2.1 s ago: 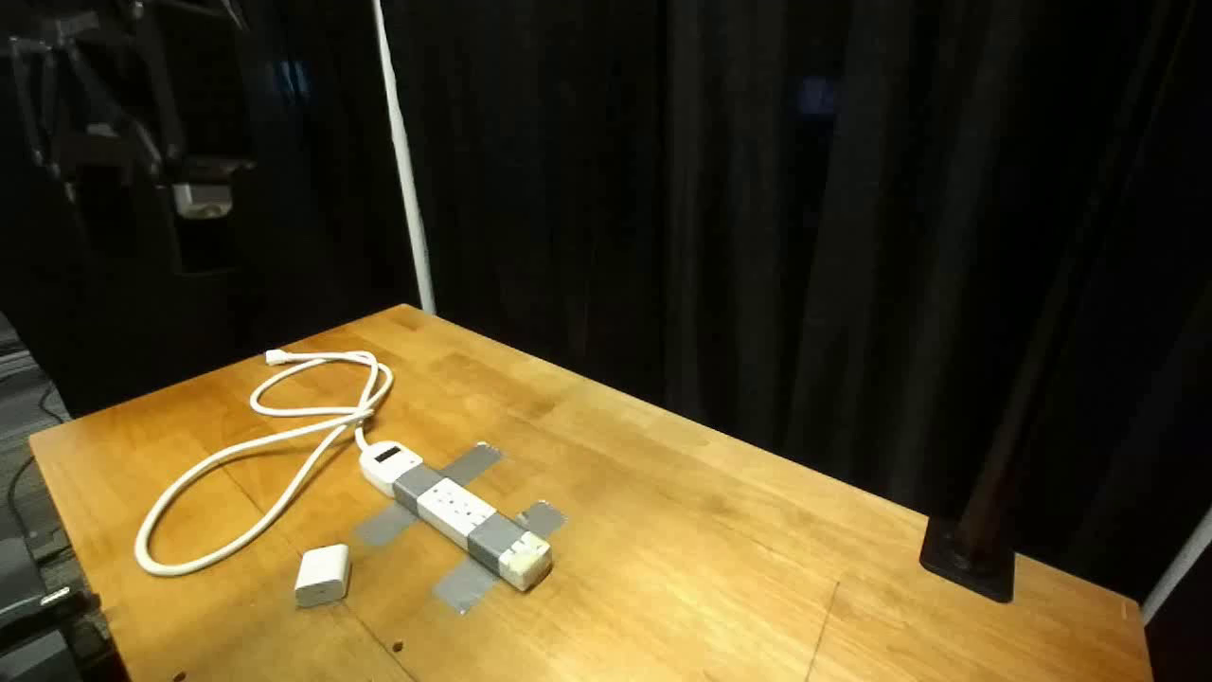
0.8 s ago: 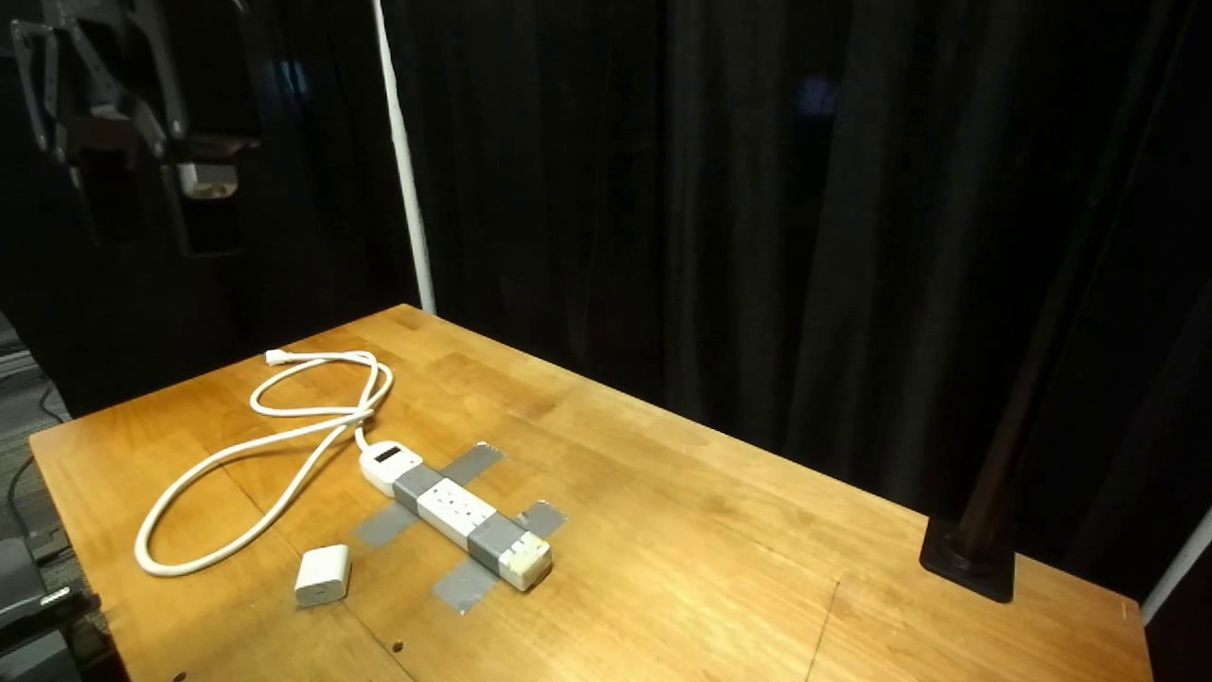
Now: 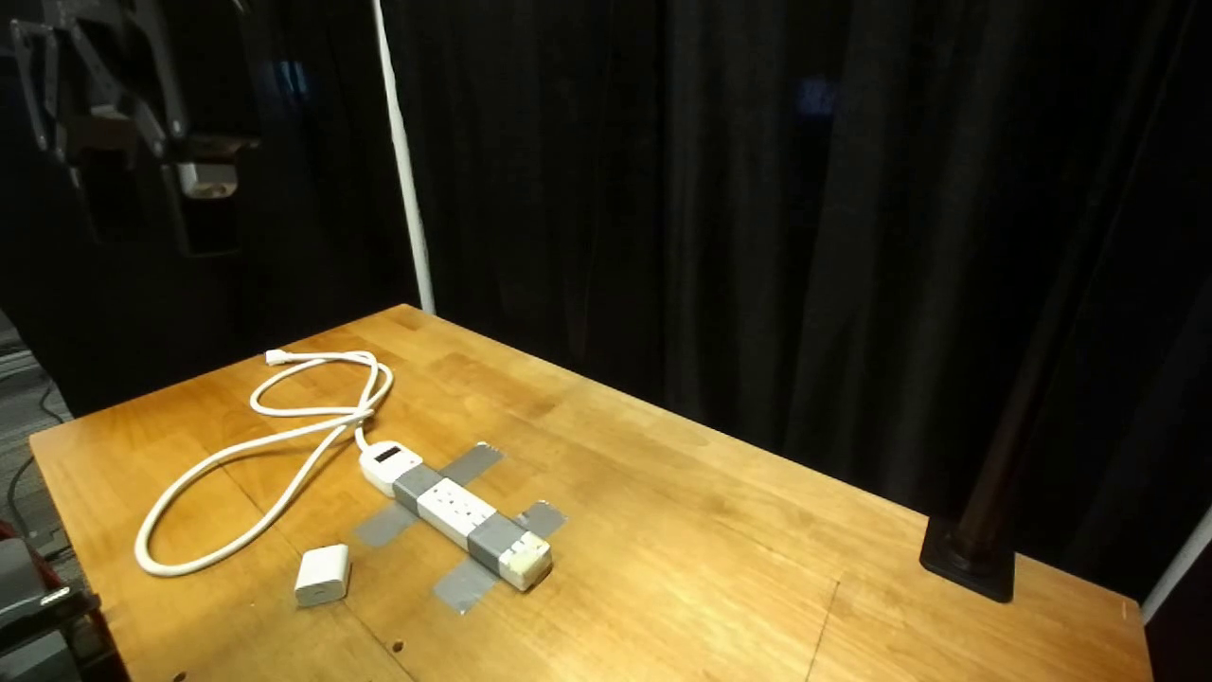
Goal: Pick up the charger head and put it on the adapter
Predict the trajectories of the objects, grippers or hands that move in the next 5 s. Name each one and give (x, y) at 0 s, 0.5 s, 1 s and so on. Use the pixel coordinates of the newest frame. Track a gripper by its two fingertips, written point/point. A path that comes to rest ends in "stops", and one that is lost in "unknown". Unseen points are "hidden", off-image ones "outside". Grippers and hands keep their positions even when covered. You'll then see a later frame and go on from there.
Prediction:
gripper: (215, 250)/(128, 243) (215, 250)/(128, 243) (215, 250)/(128, 243) (216, 300)/(172, 282) (313, 467)/(266, 424) (334, 491)/(247, 470) (366, 516)/(263, 520) (359, 537)/(254, 559) (349, 575)/(246, 591) (356, 584)/(276, 589) (350, 588)/(298, 590)

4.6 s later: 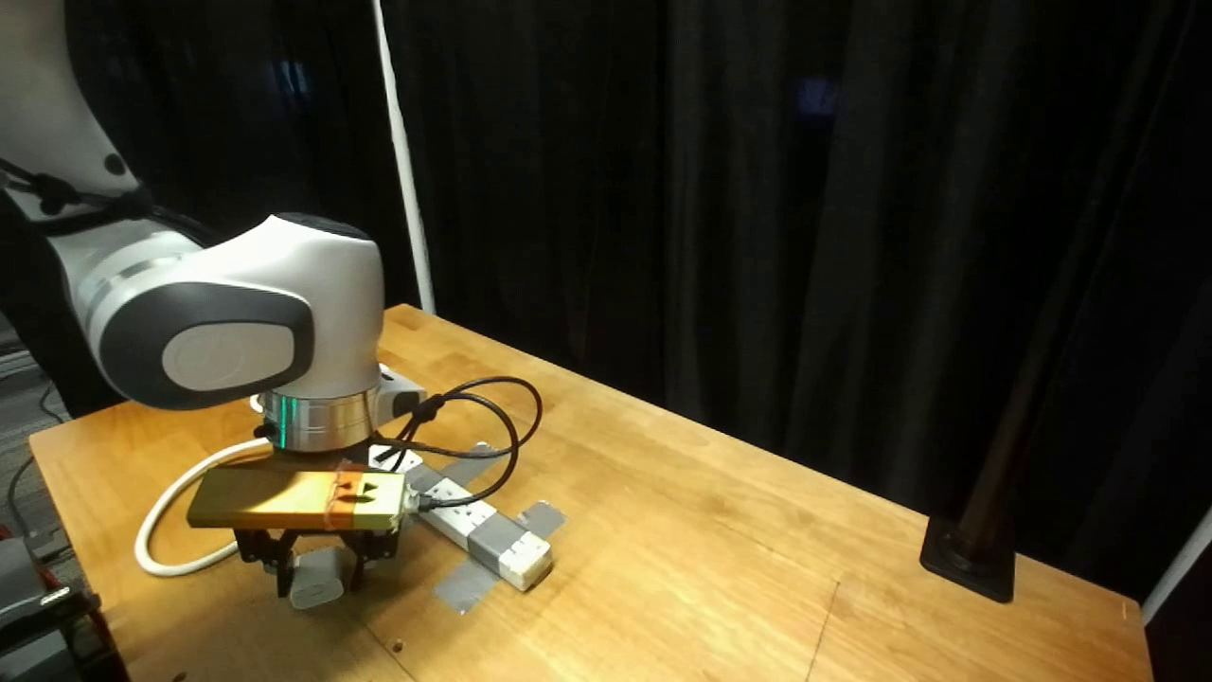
white charger head: (316, 578) (322, 576) (358, 606) (364, 610) stops
gripper: (355, 586)/(286, 590) (350, 589)/(299, 589) (397, 590)/(343, 593) (434, 485)/(376, 502) (462, 490)/(371, 503) (418, 569)/(318, 572) (400, 604)/(305, 598) (387, 636)/(334, 630) (412, 625)/(332, 620) (414, 614)/(333, 613) (395, 620)/(347, 621)

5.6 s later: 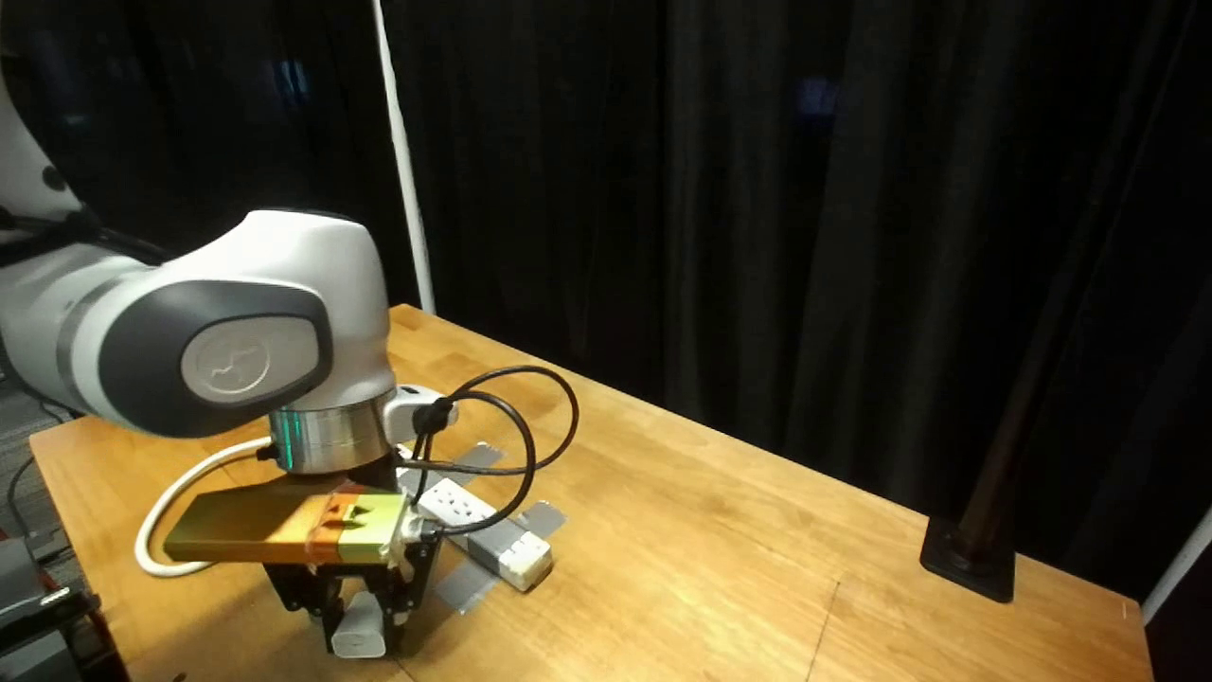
white charger head: (360, 625) (393, 566) (425, 506) (456, 463) (473, 464) (470, 475) (466, 480) (461, 484) stops
gripper: (393, 642)/(341, 644) (440, 554)/(386, 566) (469, 476)/(418, 501) (494, 457)/(450, 486) (508, 454)/(473, 480) (499, 470)/(465, 494) (489, 464)/(456, 487) (487, 473)/(454, 497) (490, 476)/(457, 502) stops

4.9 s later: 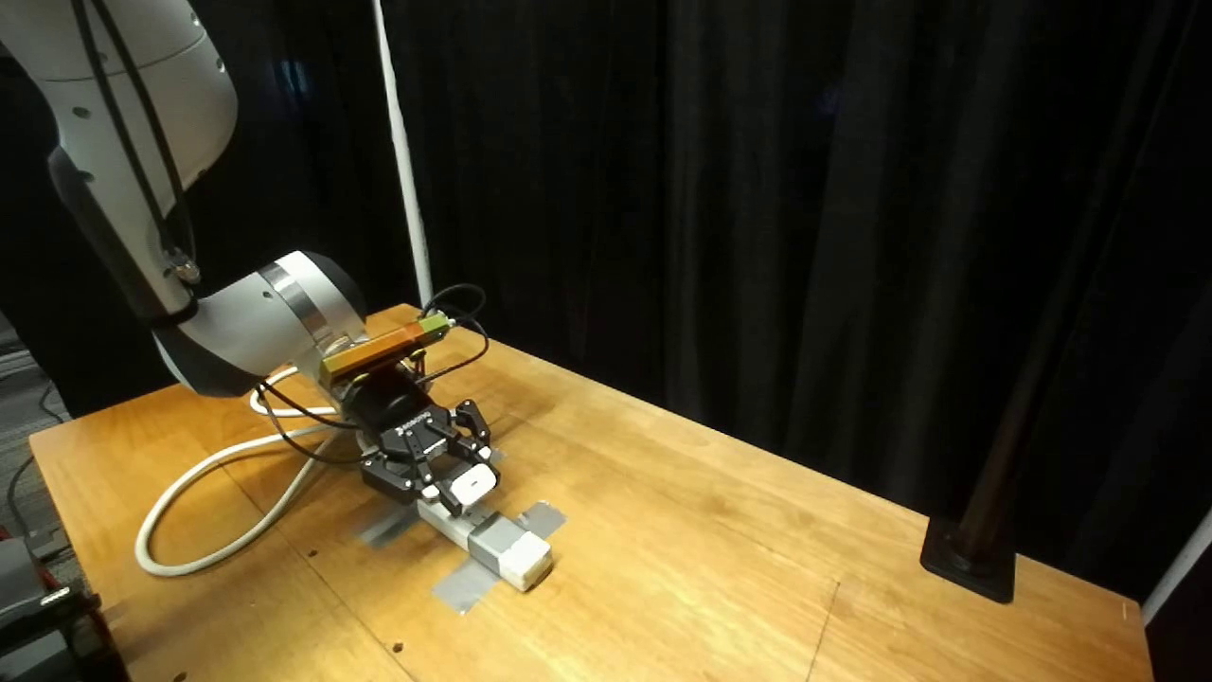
white charger head: (468, 489) (464, 495) (462, 500) (466, 493) (471, 498) (487, 481) (506, 460) (523, 496) (536, 540) (546, 551) (562, 555)
gripper: (497, 480)/(464, 506) (494, 486)/(460, 513) (493, 491)/(459, 518) (496, 484)/(463, 511) (500, 489)/(466, 517) (516, 468)/(484, 497) (537, 448)/(505, 481) (557, 487)/(517, 518) (569, 536)/(526, 562) (580, 549)/(539, 574) (597, 553)/(554, 579)

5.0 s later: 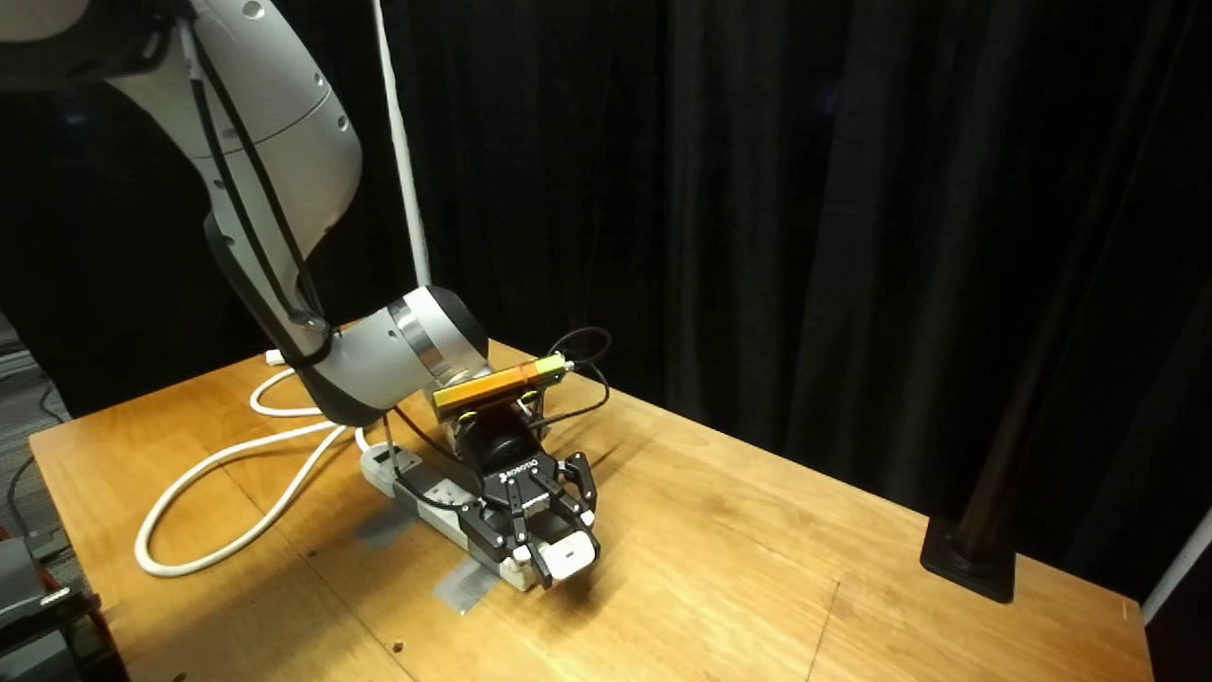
white charger head: (562, 555) (554, 559) (546, 561) (539, 553) (532, 544) (519, 527) (503, 506) (488, 490) (473, 482) (459, 475) (453, 475)
gripper: (597, 553)/(554, 579) (589, 568)/(547, 593) (581, 560)/(539, 584) (573, 551)/(533, 575) (561, 538)/(521, 561) (554, 524)/(514, 547) (546, 494)/(501, 513) (513, 489)/(469, 500) (503, 477)/(461, 489) (483, 477)/(444, 491) (474, 473)/(435, 488)

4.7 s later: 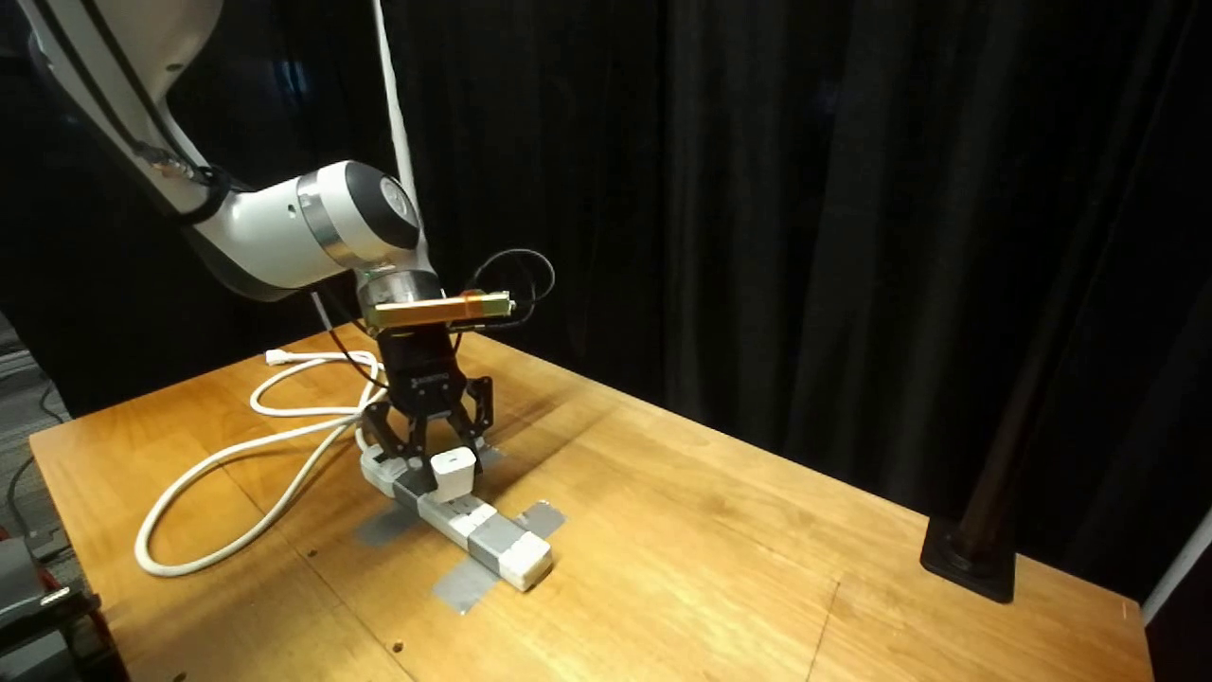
gripper: (477, 474)/(438, 489) (477, 475)/(438, 491) (486, 481)/(447, 498) (486, 481)/(447, 499) (485, 482)/(447, 500) (480, 484)/(443, 502) (477, 485)/(441, 504) (481, 494)/(444, 511) (482, 497)/(444, 510) (485, 508)/(446, 521) (471, 511)/(430, 525)

